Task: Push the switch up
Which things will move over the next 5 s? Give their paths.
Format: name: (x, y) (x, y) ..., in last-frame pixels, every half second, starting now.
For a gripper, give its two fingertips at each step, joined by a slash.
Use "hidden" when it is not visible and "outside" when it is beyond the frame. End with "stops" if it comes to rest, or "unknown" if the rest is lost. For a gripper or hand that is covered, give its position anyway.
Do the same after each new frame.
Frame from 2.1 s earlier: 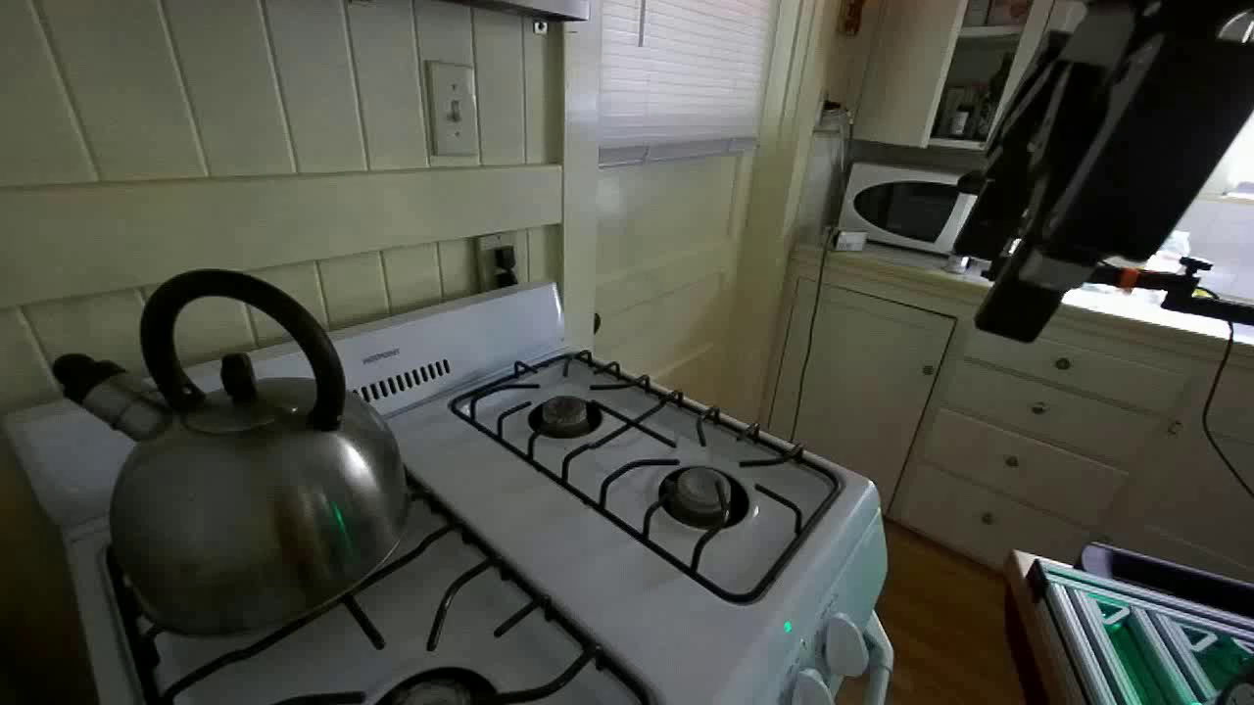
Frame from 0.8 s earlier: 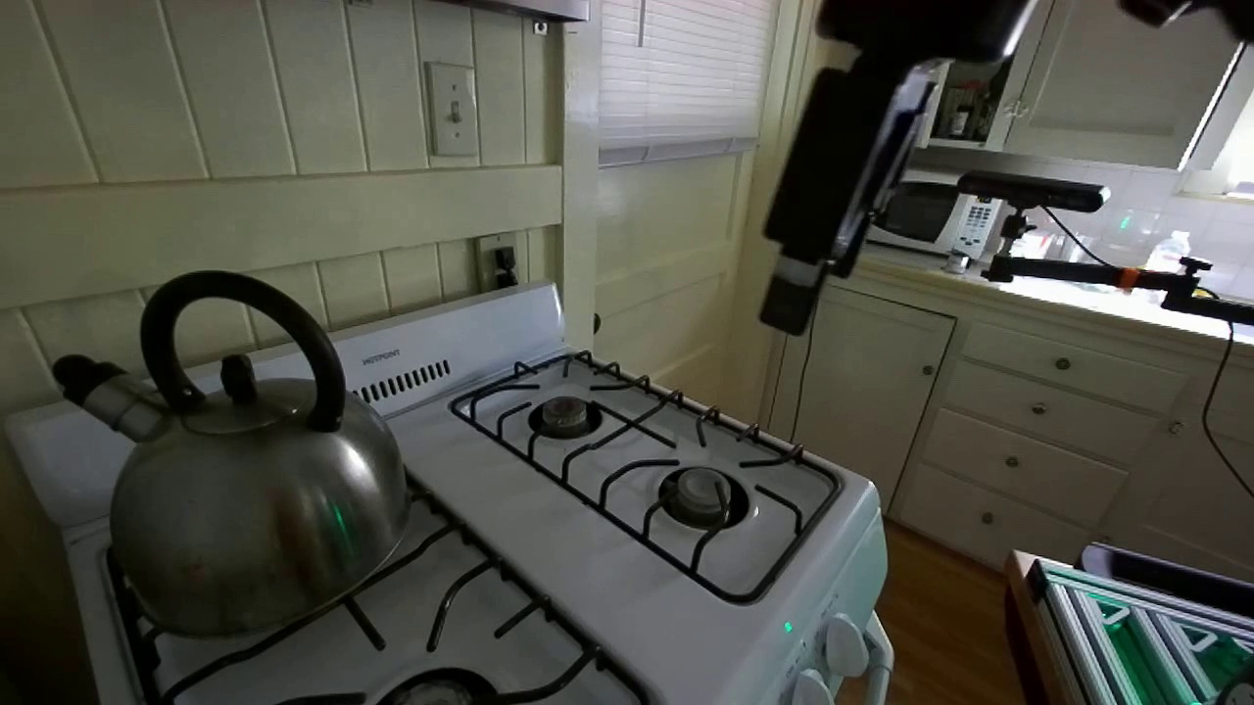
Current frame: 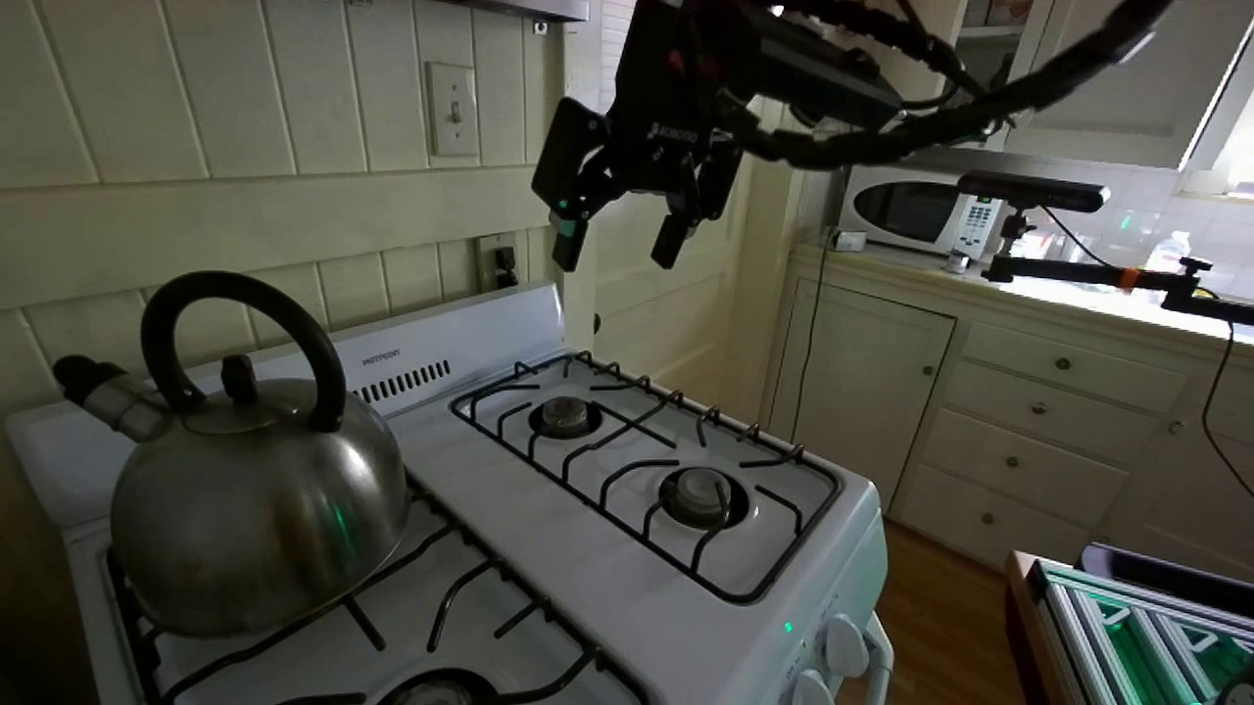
gripper: (657, 260)/(569, 262) (681, 220)/(603, 216) (677, 221)/(599, 217) (629, 223)/(549, 210) (578, 230)/(504, 214) (553, 212)/(484, 194) (530, 199)/(463, 177) (531, 197)/(464, 175) (526, 177)/(461, 151) (502, 168)/(439, 140) (500, 148)/(451, 126)

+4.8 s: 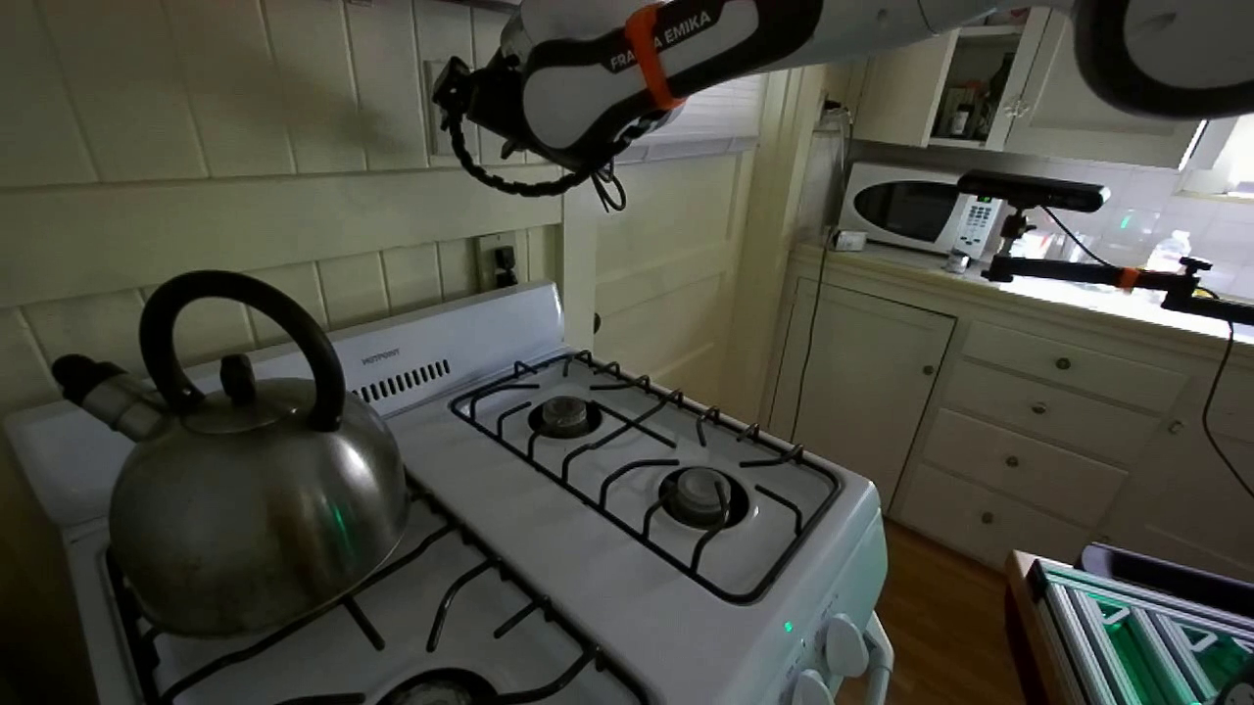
gripper: (502, 152)/(446, 126) (490, 145)/(462, 133) (478, 139)/(478, 138) (474, 135)/(474, 135) (469, 133)/(468, 133) (468, 132)/(468, 131) (468, 131)/(468, 130) (470, 123)/(470, 123) stops

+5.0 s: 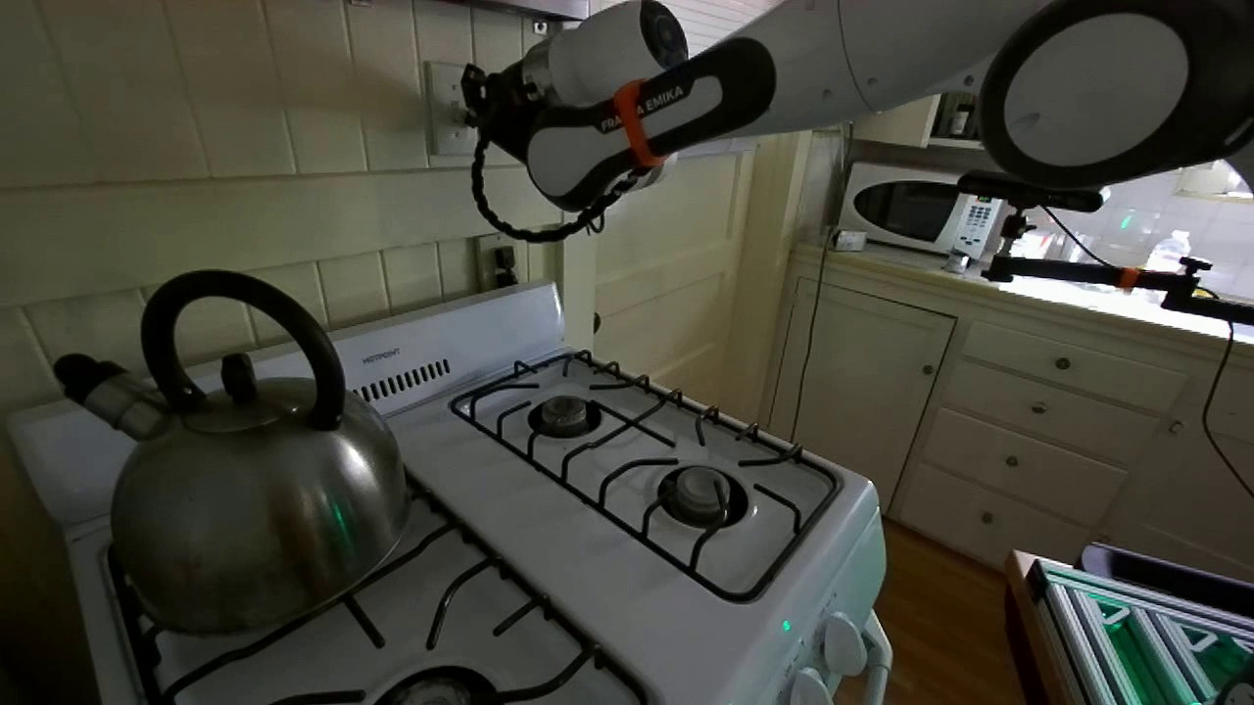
gripper: (470, 119)/(470, 119) (467, 110)/(467, 110) (454, 71)/(453, 71) (457, 79)/(457, 79) (456, 89)/(456, 89) (455, 98)/(455, 98) (460, 108)/(460, 108) (463, 113)/(463, 113) (464, 124)/(464, 124) stops

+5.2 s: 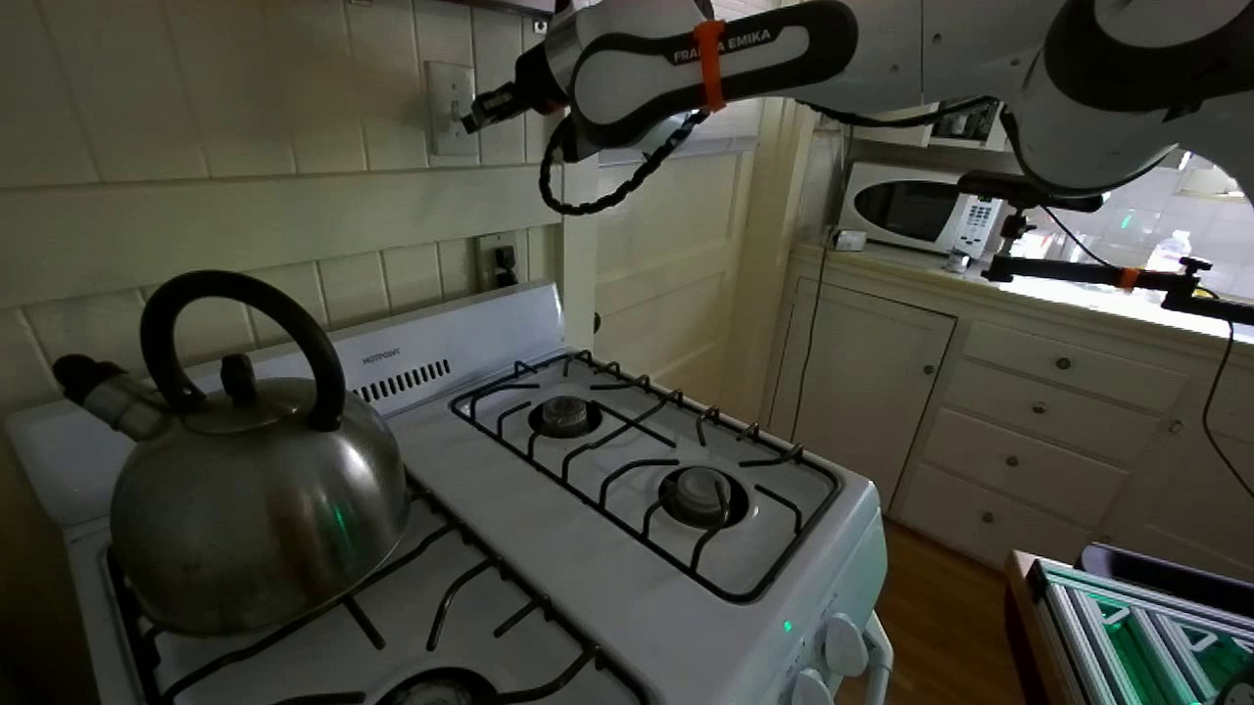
gripper: (468, 128)/(467, 128) (467, 127)/(467, 127) (464, 122)/(464, 122) (466, 123)/(465, 123) (465, 133)/(443, 143) (474, 135)/(460, 143) (457, 136)/(456, 136) (459, 132)/(458, 132) (458, 132)/(458, 132) (465, 123)/(464, 123) (464, 123)/(464, 123)

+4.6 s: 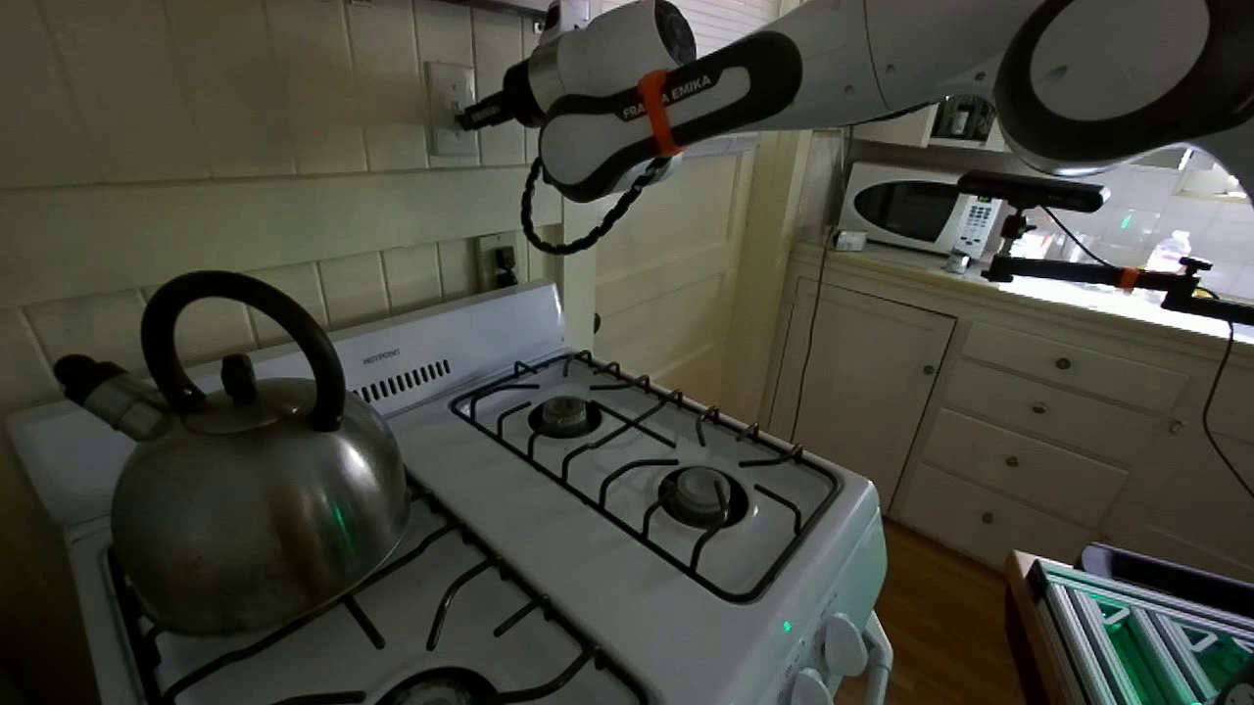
gripper: (464, 123)/(464, 123) (464, 123)/(463, 123) (464, 121)/(463, 121) (464, 89)/(464, 89) (462, 60)/(462, 60) (472, 85)/(472, 85) (491, 95)/(491, 95) (498, 108)/(498, 109) (519, 122)/(519, 122) (552, 144)/(552, 144) (590, 159)/(590, 163)

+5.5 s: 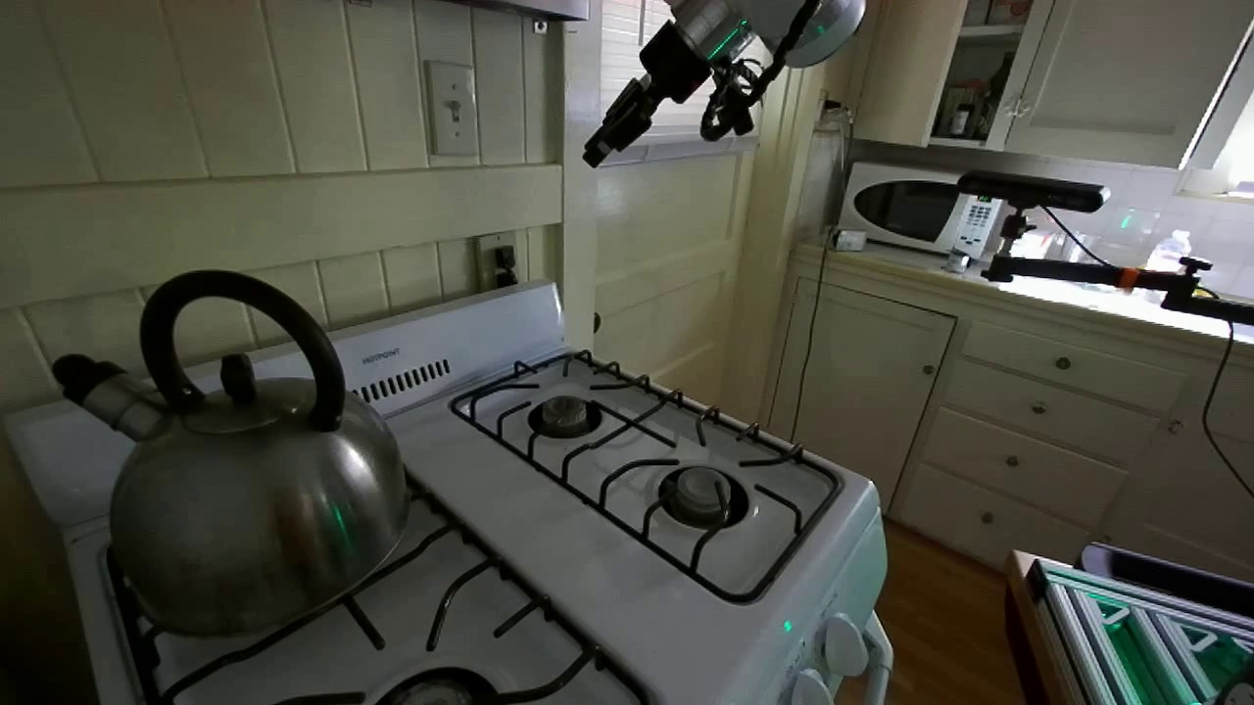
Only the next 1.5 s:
gripper: (590, 156)/(589, 165) (618, 176)/(617, 198) (669, 211)/(679, 221) (680, 233)/(681, 234)

